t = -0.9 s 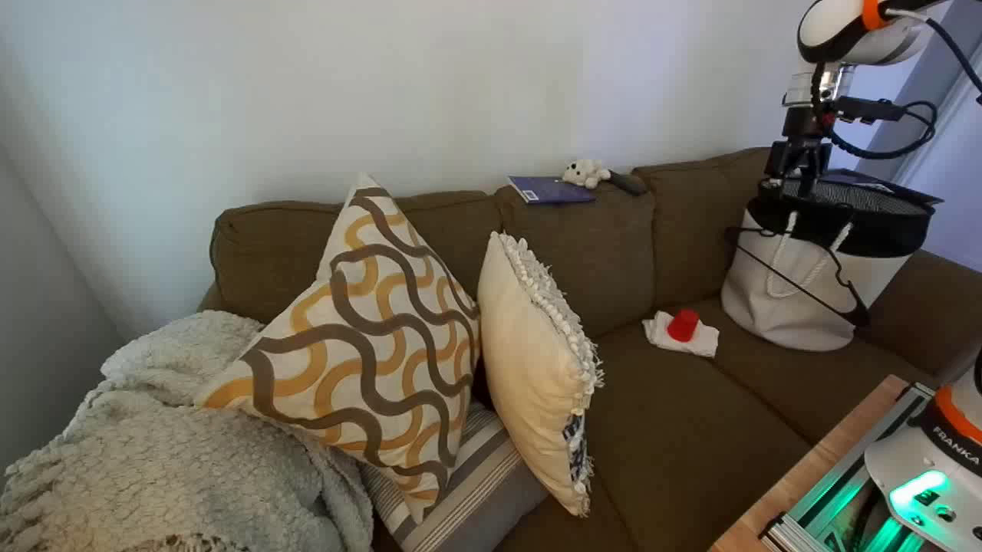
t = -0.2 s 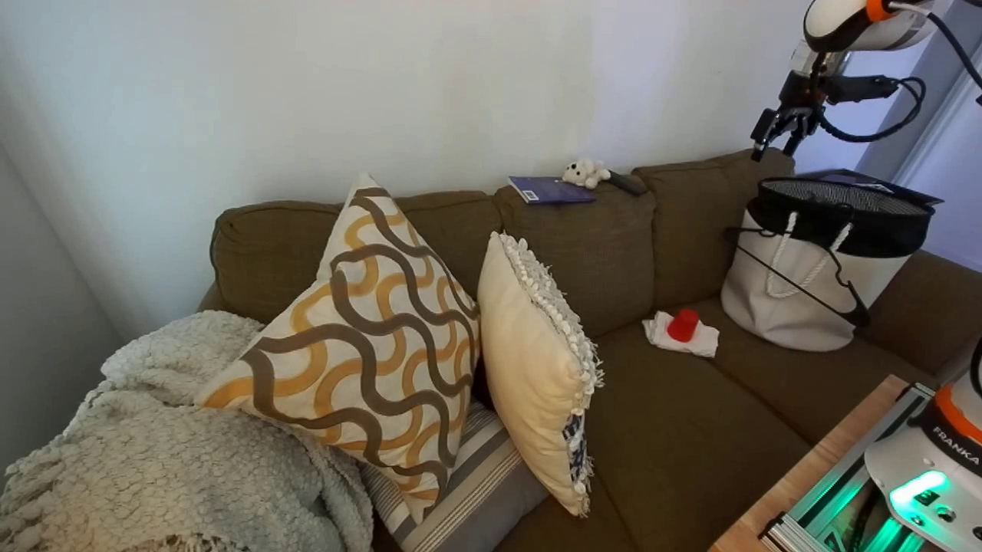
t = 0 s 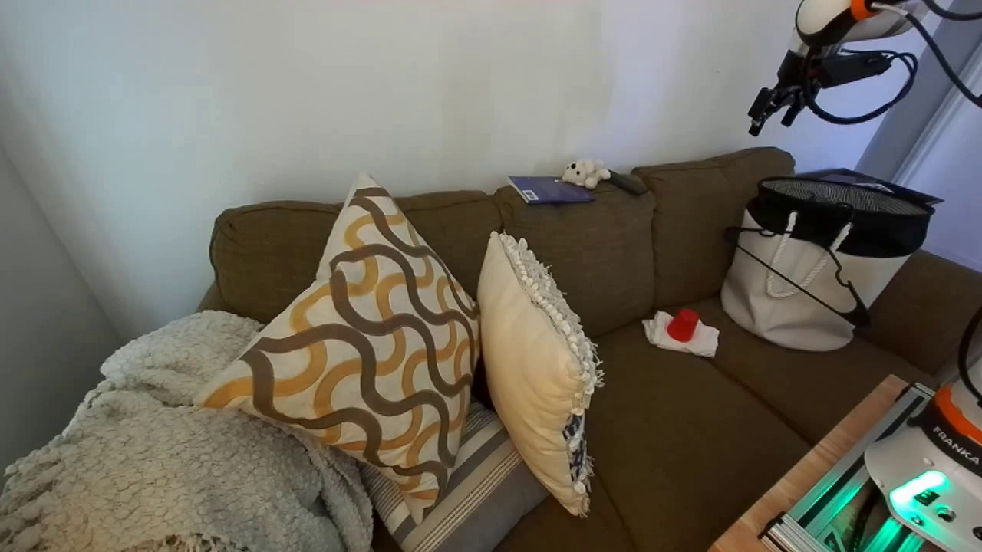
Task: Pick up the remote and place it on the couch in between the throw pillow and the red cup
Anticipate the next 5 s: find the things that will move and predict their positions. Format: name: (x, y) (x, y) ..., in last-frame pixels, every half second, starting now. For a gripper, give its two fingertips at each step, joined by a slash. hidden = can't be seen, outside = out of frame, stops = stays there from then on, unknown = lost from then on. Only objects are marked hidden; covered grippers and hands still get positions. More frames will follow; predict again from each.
gripper: (786, 126)/(756, 136) (759, 126)/(732, 135) (761, 123)/(733, 132) (744, 129)/(717, 137) (735, 134)/(708, 141) (733, 138)/(706, 145) (701, 163)/(678, 170) (687, 167)/(665, 175) (660, 162)/(640, 174) (645, 187)/(629, 198) (634, 187)/(628, 192)

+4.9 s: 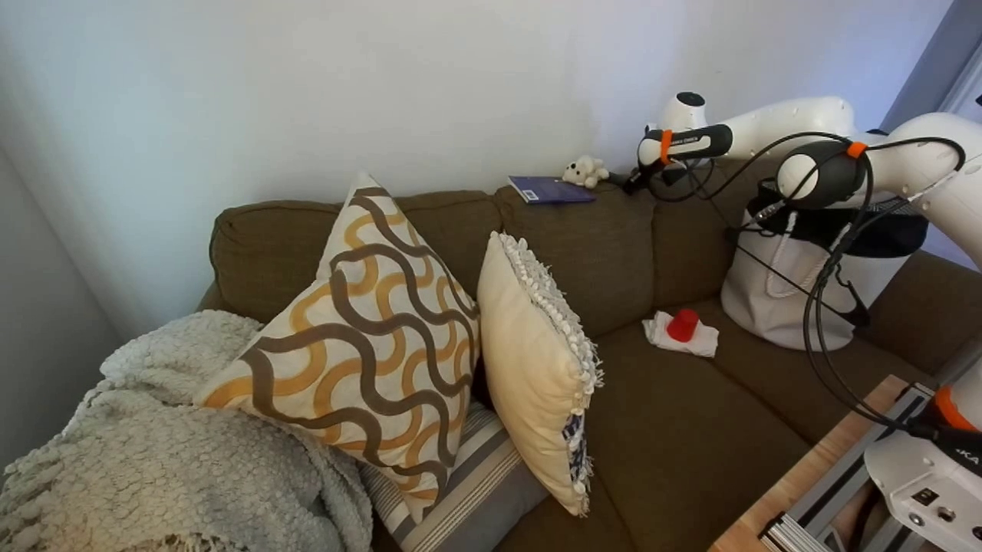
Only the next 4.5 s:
black remote: (620, 181) (615, 176) (634, 196) (659, 222) (671, 277) (649, 308) (643, 312) (622, 320) (603, 316) (597, 333)
gripper: (638, 189)/(630, 195) (628, 189)/(627, 190) (650, 197)/(650, 197) (688, 226)/(688, 226) (711, 277)/(711, 277) (679, 320)/(679, 320) (674, 319)/(674, 319) (651, 319)/(651, 319) (628, 317)/(628, 317) (616, 335)/(616, 335)

